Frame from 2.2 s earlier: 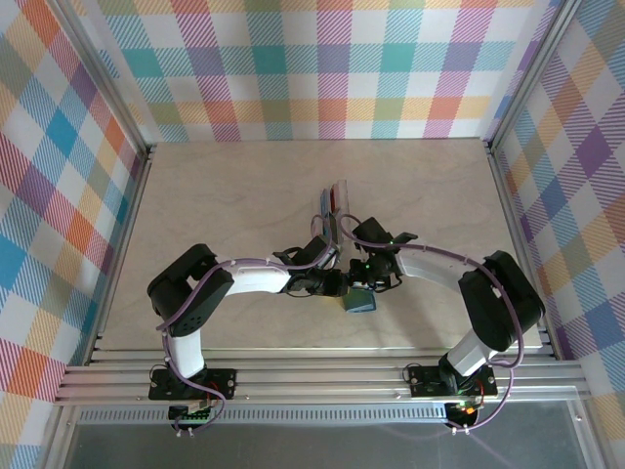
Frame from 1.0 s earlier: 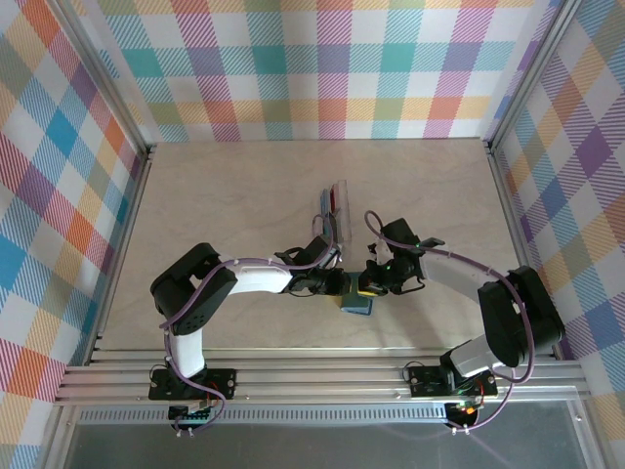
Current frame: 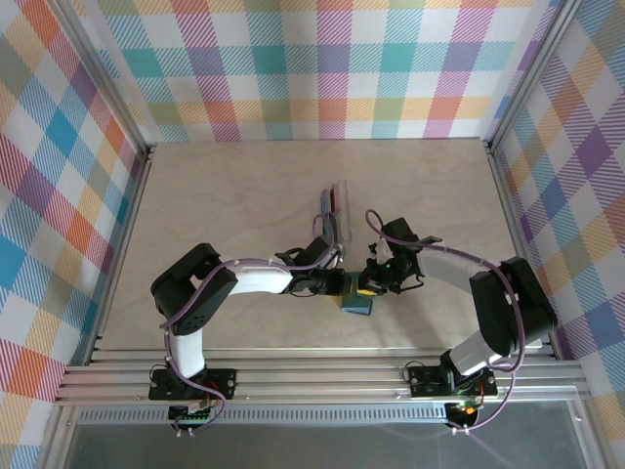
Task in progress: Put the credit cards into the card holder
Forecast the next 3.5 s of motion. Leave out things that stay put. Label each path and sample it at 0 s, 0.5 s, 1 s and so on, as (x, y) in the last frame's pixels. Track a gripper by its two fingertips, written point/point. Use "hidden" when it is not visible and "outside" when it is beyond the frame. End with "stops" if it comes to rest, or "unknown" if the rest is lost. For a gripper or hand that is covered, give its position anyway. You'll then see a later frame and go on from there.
robot's left gripper: (342, 287)/(348, 287) (343, 286)/(349, 287) (343, 286)/(349, 287) (343, 286)/(349, 287) (344, 287)/(349, 287) (342, 285)/(348, 286) (268, 248)/(304, 246) (175, 249)/(213, 238)
robot's right gripper: (359, 290)/(359, 290) (359, 287)/(359, 287) (359, 287)/(360, 287) (359, 287)/(359, 287) (359, 288)/(359, 288) (357, 287)/(358, 288) (339, 237)/(366, 244) (408, 233)/(444, 235)

